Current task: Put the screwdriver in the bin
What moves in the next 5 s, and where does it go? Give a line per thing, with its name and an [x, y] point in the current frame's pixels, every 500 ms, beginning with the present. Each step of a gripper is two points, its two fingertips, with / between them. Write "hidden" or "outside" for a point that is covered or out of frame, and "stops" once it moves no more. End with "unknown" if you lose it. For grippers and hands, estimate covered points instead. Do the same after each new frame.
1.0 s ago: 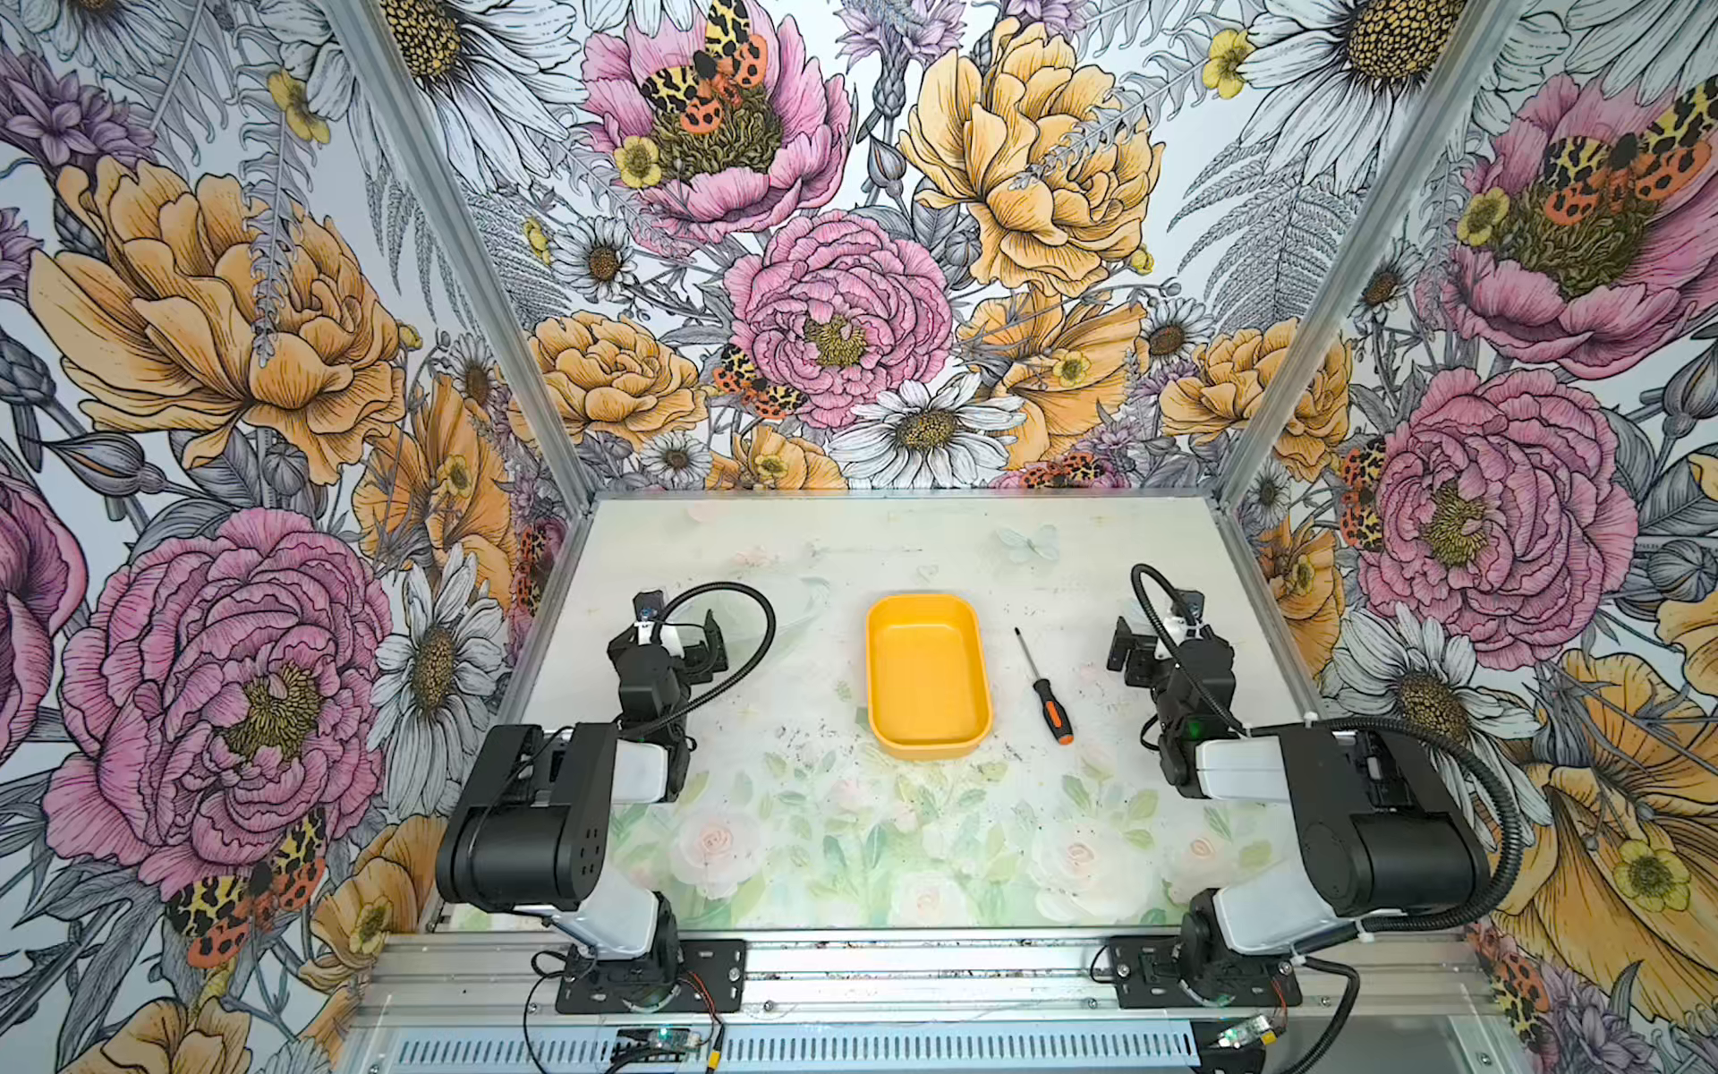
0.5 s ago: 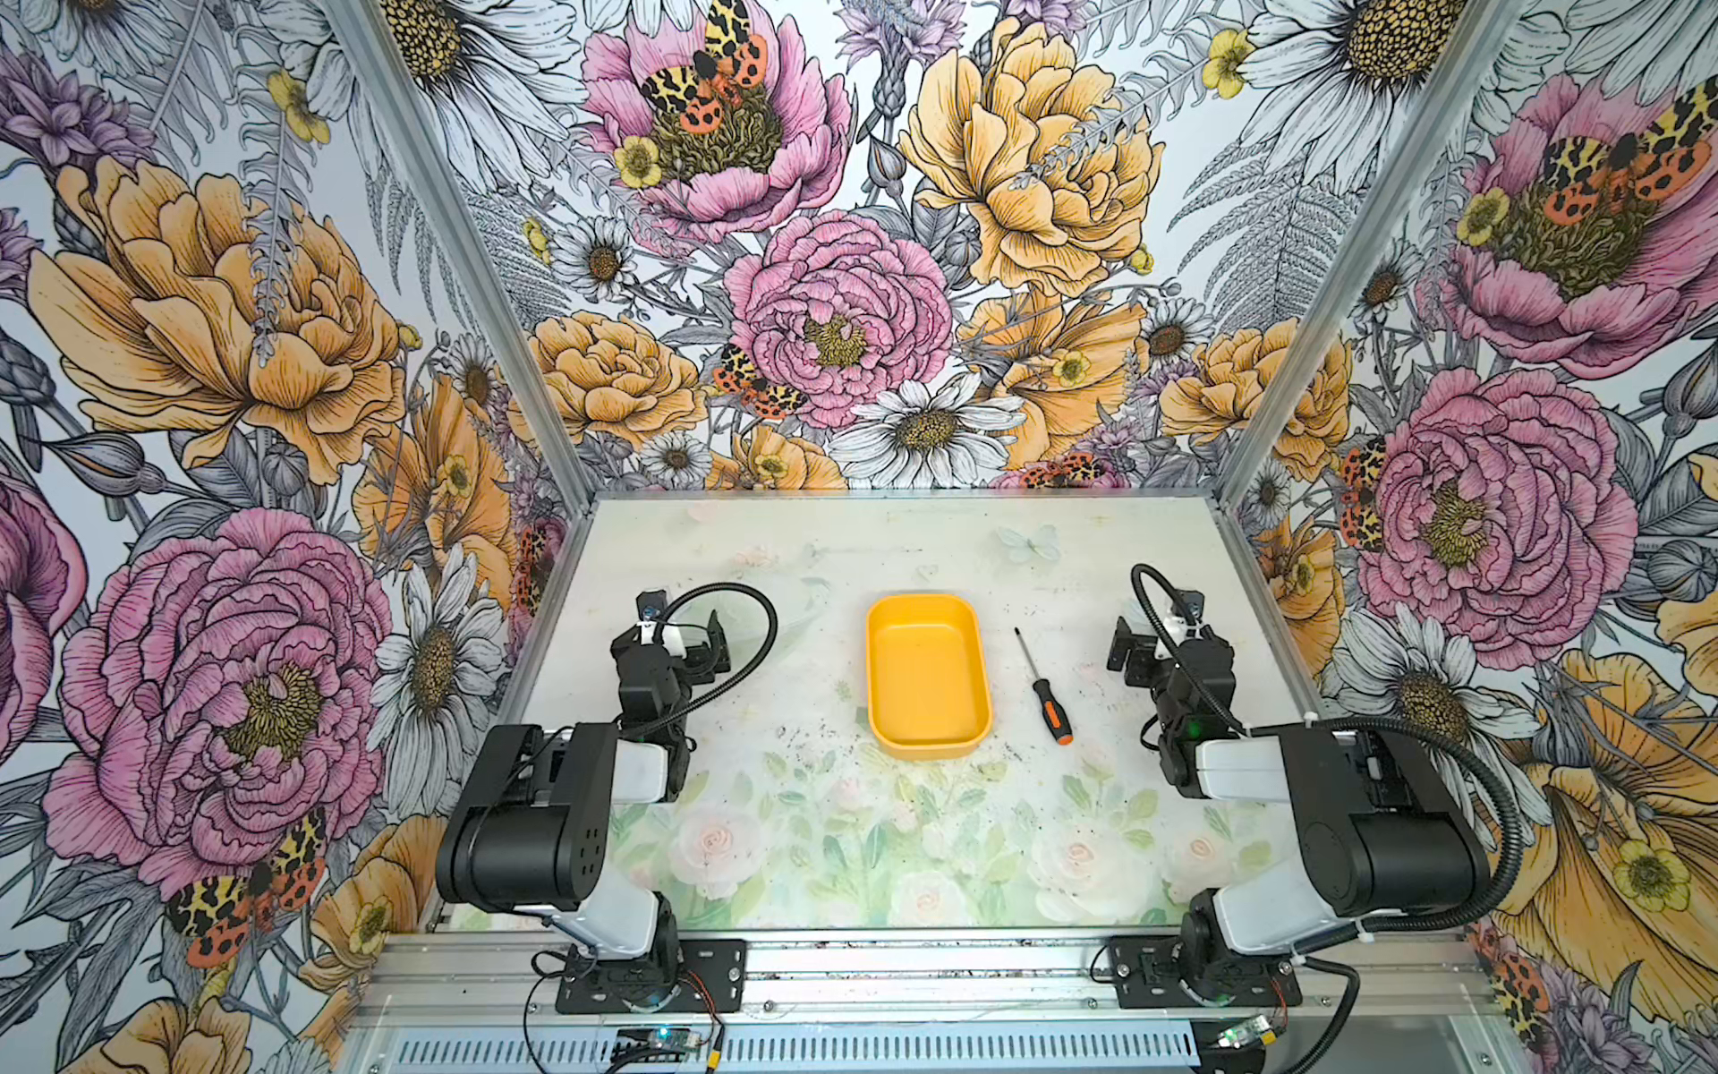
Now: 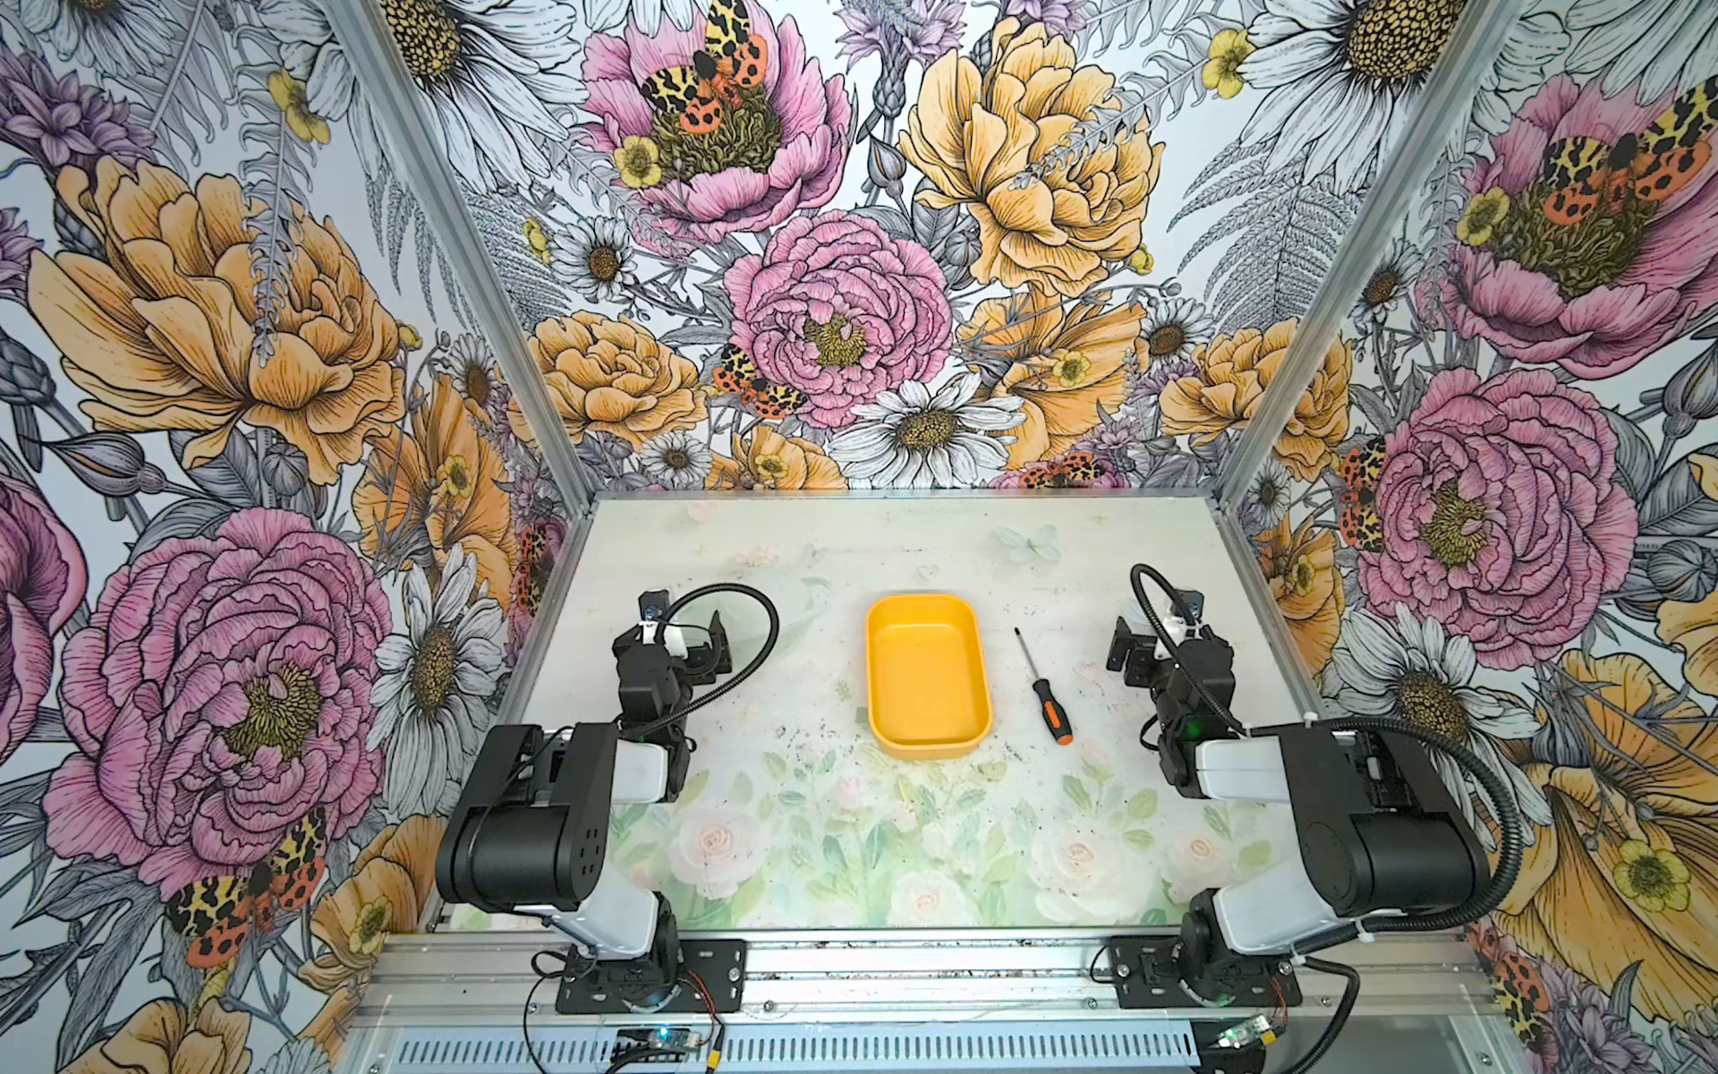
left gripper: [650, 615]/[717, 612] [649, 614]/[716, 611] [681, 597]/[746, 595] [751, 584]/[812, 585] [760, 591]/[819, 597] [762, 601]/[821, 612] stops
right gripper: [1119, 618]/[1186, 620] [1120, 616]/[1187, 619] [1098, 618]/[1160, 618] [1041, 661]/[1091, 652] [1028, 698]/[1073, 687] [1028, 706]/[1070, 698] [1039, 704]/[1064, 698] [1048, 678]/[1069, 674] [1024, 574]/[1045, 570] [933, 630]/[953, 625] [907, 680]/[926, 678]

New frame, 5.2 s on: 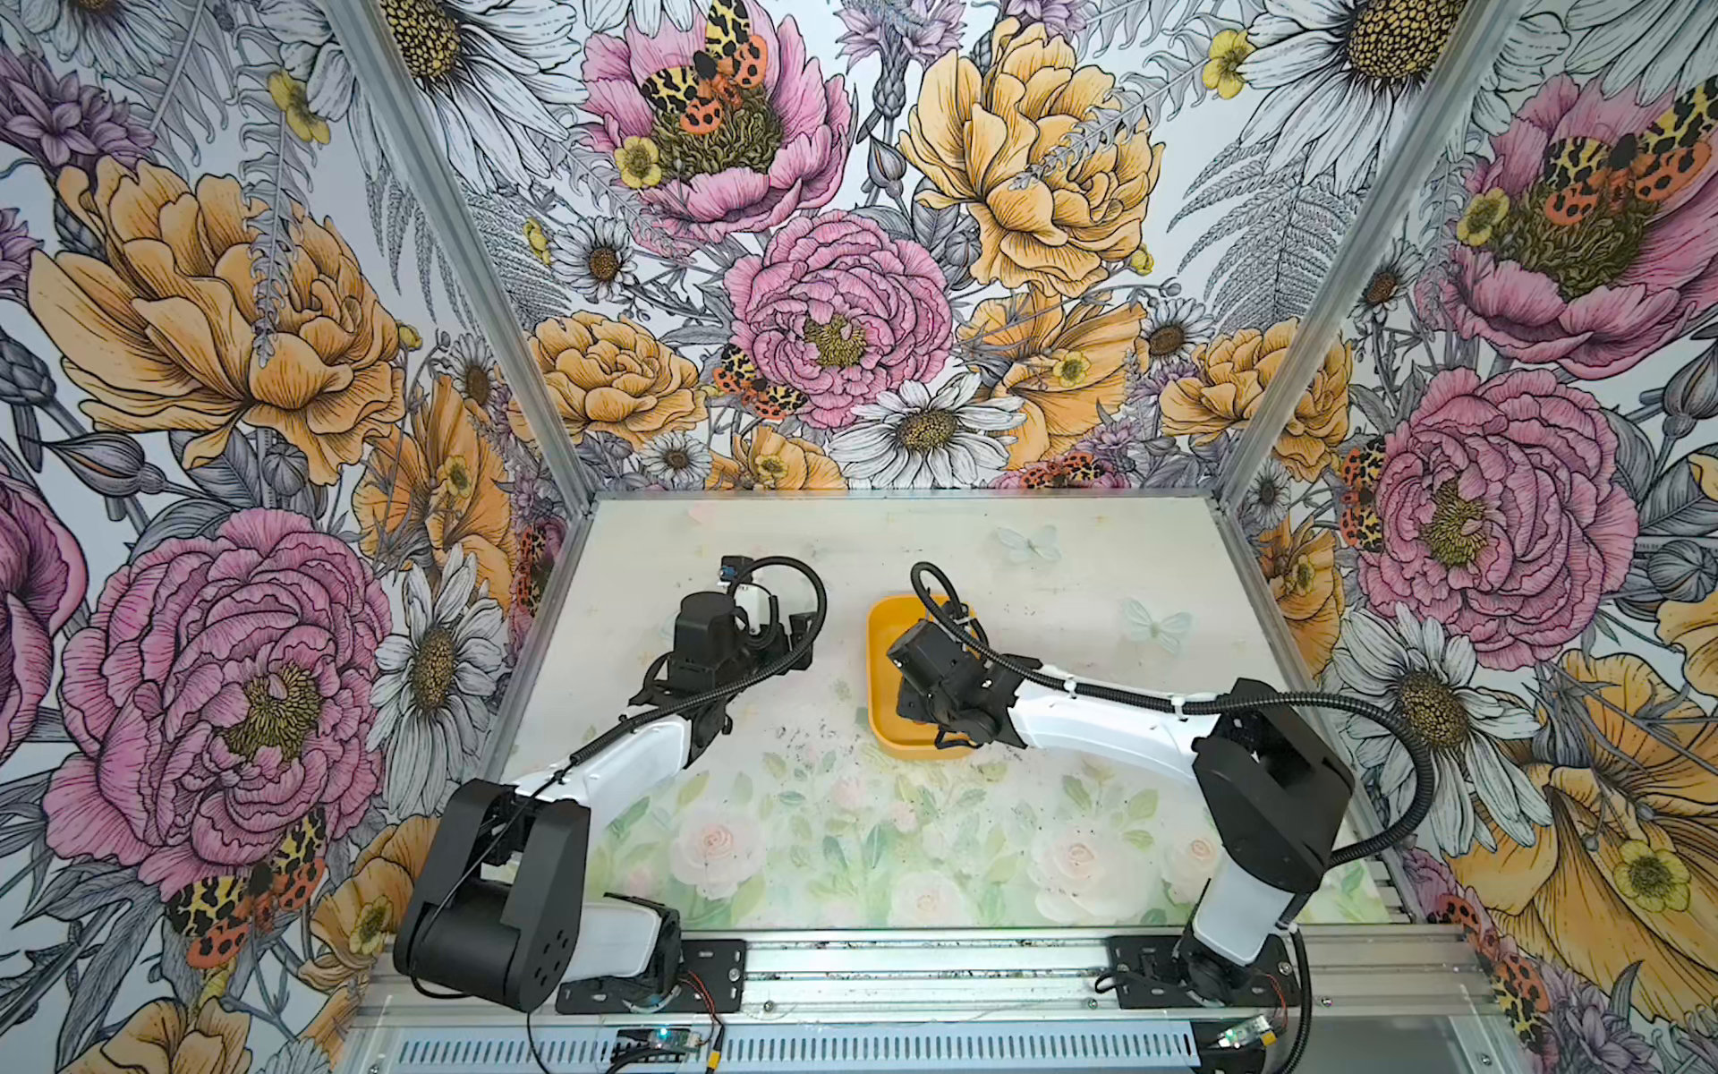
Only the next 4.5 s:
left gripper: [754, 604]/[813, 615] [754, 605]/[813, 616] [754, 607]/[813, 618] [723, 594]/[785, 600] [679, 584]/[744, 584] [663, 603]/[730, 601] [660, 614]/[727, 611] stops
right gripper: [905, 695]/[923, 695] [902, 707]/[923, 707] [900, 708]/[927, 708] [989, 642]/[1042, 643] [1118, 581]/[1184, 584] [1141, 623]/[1205, 626] [1134, 624]/[1199, 626] [1118, 616]/[1185, 618] stops

